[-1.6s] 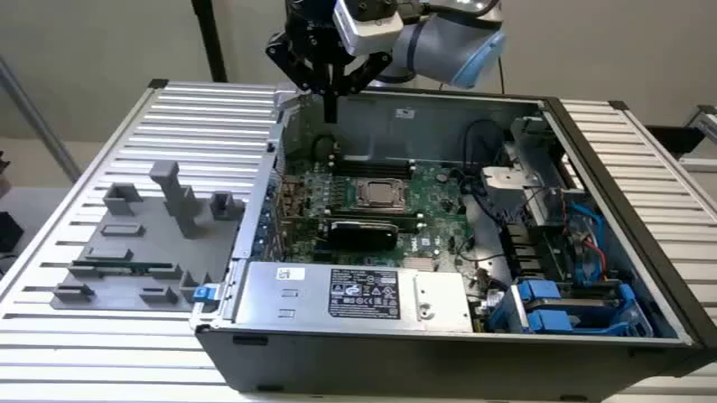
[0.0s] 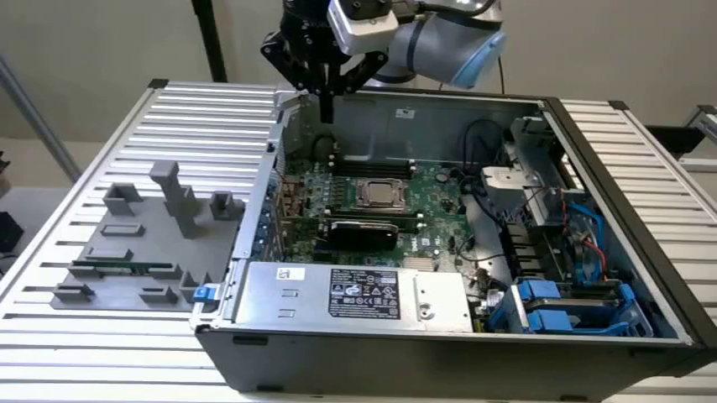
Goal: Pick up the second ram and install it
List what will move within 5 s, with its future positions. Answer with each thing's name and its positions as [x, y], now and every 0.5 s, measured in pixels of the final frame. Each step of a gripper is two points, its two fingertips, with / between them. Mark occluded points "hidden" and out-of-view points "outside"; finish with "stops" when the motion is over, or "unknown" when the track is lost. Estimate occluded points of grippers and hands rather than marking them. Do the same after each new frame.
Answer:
gripper: [327, 118]/[327, 118] [308, 123]/[308, 123] [288, 129]/[288, 129] [266, 134]/[266, 134] [245, 139]/[245, 139] [224, 145]/[224, 145] [204, 151]/[204, 151] [185, 156]/[185, 156] [167, 162]/[167, 162] [149, 167]/[149, 167] [131, 172]/[131, 172]

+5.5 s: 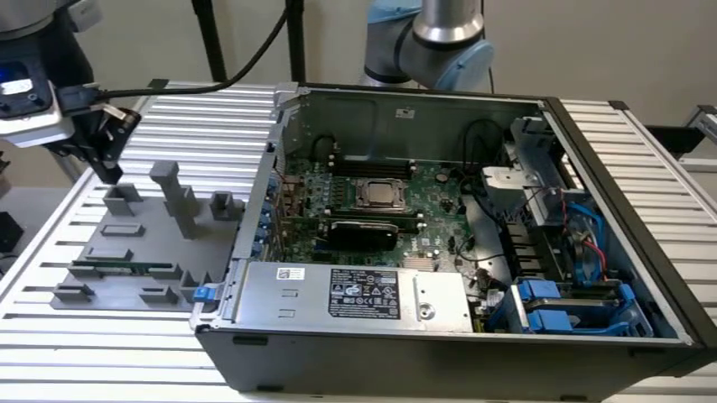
gripper: [114, 177]/[114, 177] [98, 182]/[98, 182] [92, 185]/[92, 185] stops

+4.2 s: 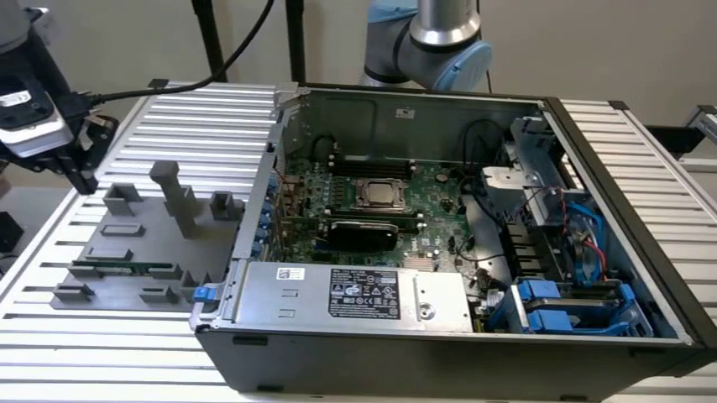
gripper: [90, 188]/[90, 188] [90, 189]/[90, 189] [90, 190]/[90, 190] [91, 193]/[91, 193] [92, 195]/[92, 195] [93, 197]/[93, 197] [93, 199]/[93, 199] [94, 201]/[94, 201] [95, 203]/[95, 203] stops

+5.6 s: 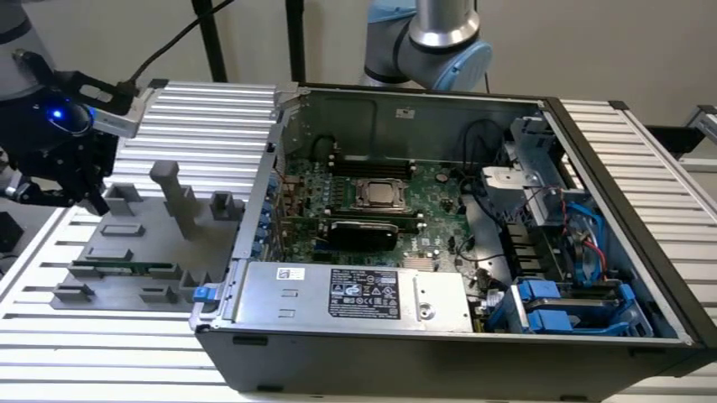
gripper: [98, 210]/[98, 210] [99, 212]/[99, 212] [100, 214]/[100, 214] [100, 216]/[100, 216] [101, 221]/[101, 221] [101, 226]/[101, 226] [104, 231]/[104, 231] [109, 235]/[109, 235] [117, 218]/[95, 254] [123, 211]/[92, 264] [125, 216]/[95, 269]

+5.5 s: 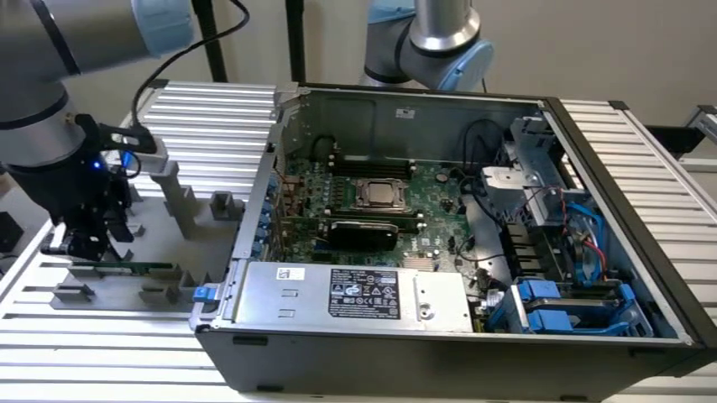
gripper: [127, 222]/[97, 276] [129, 227]/[100, 281] [131, 232]/[103, 285] [134, 236]/[106, 289] [134, 236]/[107, 289] [135, 237]/[108, 289] [136, 239]/[110, 291] [127, 269]/[127, 269] stops

